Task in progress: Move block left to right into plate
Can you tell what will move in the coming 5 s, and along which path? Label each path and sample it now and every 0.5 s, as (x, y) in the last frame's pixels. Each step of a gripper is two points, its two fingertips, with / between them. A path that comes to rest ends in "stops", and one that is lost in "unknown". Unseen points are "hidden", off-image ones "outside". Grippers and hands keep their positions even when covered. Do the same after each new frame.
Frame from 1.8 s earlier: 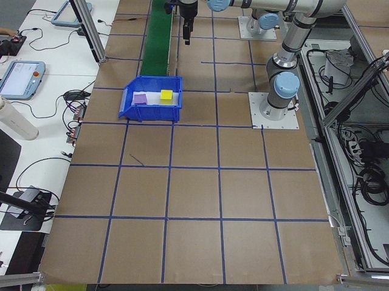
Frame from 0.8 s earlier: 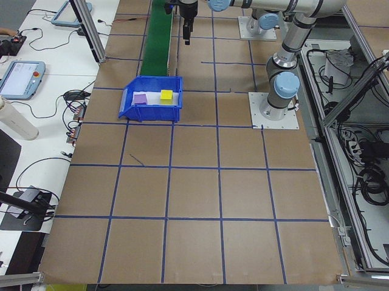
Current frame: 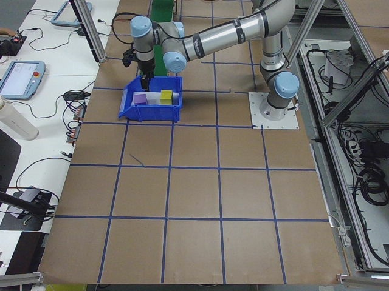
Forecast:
purple block: (140, 100) (140, 100) (140, 100) (140, 99) (140, 98) (141, 94) (145, 67) (157, 58) (157, 59) (156, 61) hidden
right gripper: (145, 91)/(147, 88) (141, 98)/(143, 93) (138, 104)/(140, 98) (137, 103)/(139, 97) (136, 102)/(138, 96) (135, 100)/(138, 93) (139, 71)/(142, 65) (152, 63)/(154, 58) (152, 61)/(154, 56) (150, 60)/(153, 54) (153, 74)/(156, 68)

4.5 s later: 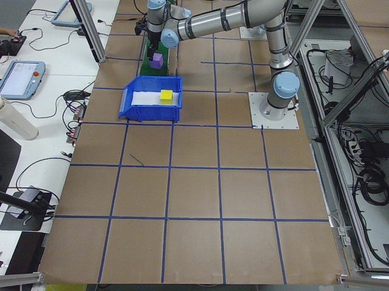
purple block: (156, 61) hidden hidden hidden hidden hidden (159, 38) hidden hidden hidden hidden
yellow block: (167, 97) (167, 97) (167, 97) (167, 97) (163, 96) (160, 95) (155, 88) (145, 66) (151, 63) (157, 59) (160, 56)
right gripper: (150, 60)/(153, 54) (153, 74)/(156, 68) (156, 88)/(159, 82) (159, 102)/(162, 96) (157, 101)/(159, 95) (154, 100)/(156, 94) (149, 92)/(151, 86) (139, 70)/(142, 64) (144, 65)/(146, 59) (148, 60)/(151, 55) (155, 53)/(157, 47)
left gripper: outside outside outside (164, 7)/(165, 4) (160, 14)/(162, 11) (156, 21)/(159, 18) (153, 26)/(156, 22) outside outside outside outside

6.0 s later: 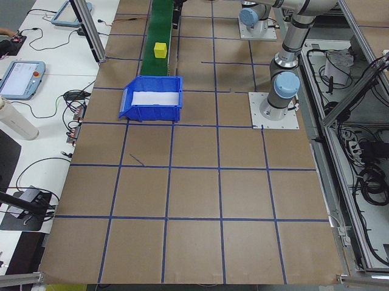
yellow block: (160, 50) (161, 46) (161, 41) (162, 37) (162, 34) (162, 31) (163, 28) (163, 25) (164, 21) (165, 16) (166, 10)
right gripper: (175, 29)/(176, 25) (180, 31)/(180, 28) (184, 34)/(185, 30) (188, 35)/(188, 32) stops

